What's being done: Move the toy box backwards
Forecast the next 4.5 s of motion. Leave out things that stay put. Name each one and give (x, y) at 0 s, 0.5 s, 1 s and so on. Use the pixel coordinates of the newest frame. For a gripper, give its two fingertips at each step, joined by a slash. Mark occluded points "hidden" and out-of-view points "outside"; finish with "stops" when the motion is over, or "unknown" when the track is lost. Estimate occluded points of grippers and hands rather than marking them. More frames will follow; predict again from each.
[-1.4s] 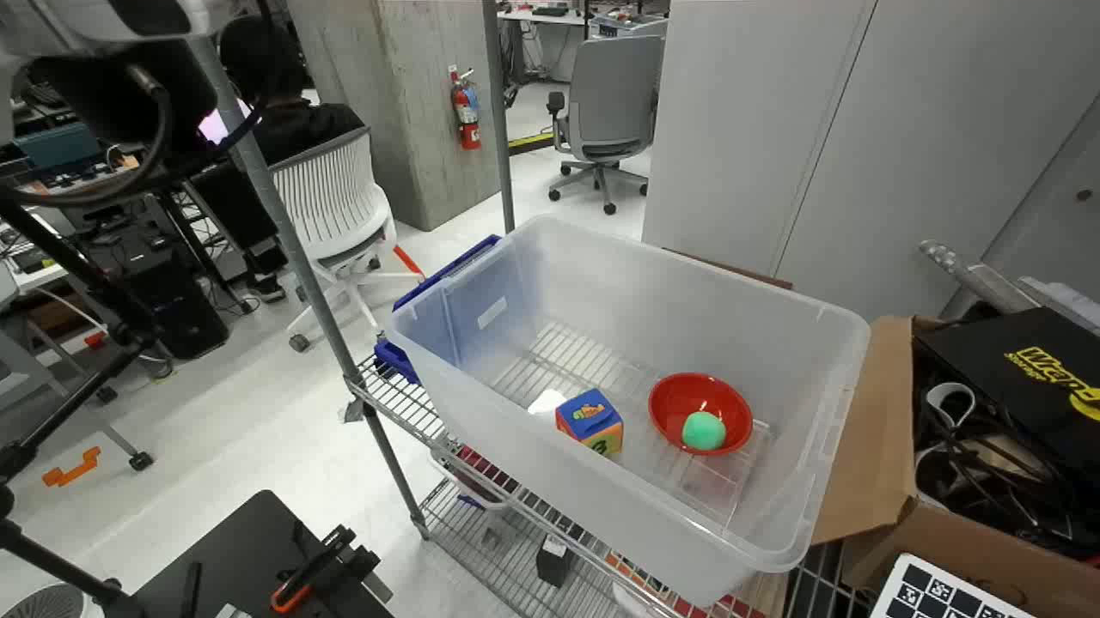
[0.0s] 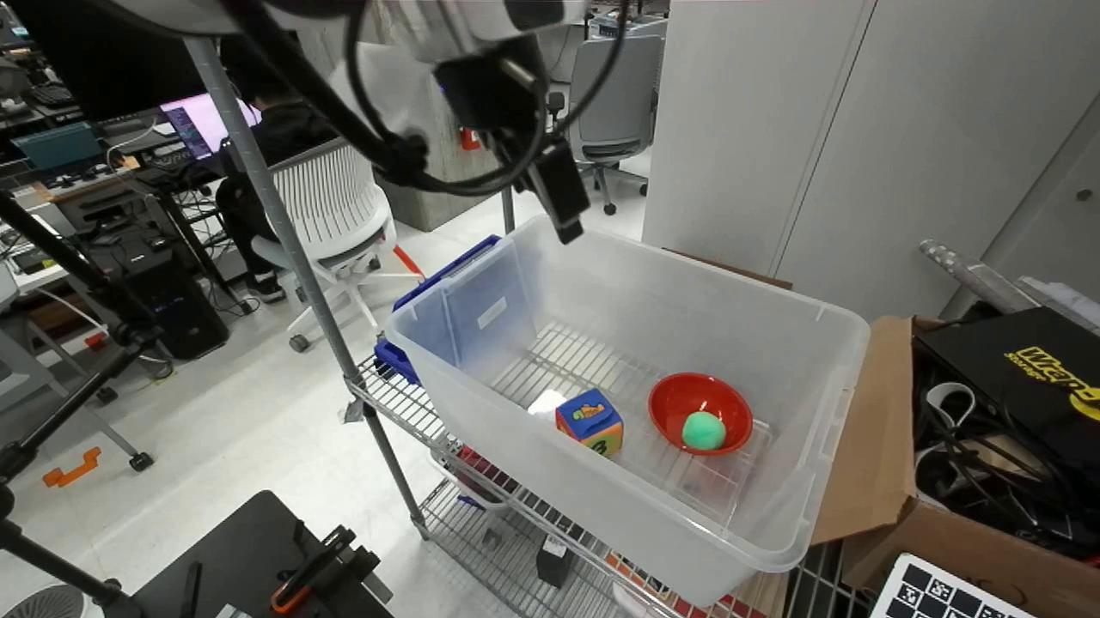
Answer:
multicolored toy cube: (589, 426) (589, 426) (589, 426) (589, 426) (593, 427) (594, 426) (571, 395) (579, 356) stops
gripper: (574, 237)/(531, 191) (623, 329)/(595, 286) (615, 385)/(593, 347) (604, 421)/(583, 385) (607, 426)/(594, 402) (594, 409)/(593, 405) (571, 371)/(569, 369) (576, 334)/(574, 332) (579, 337)/(577, 334) (589, 328)/(576, 310)

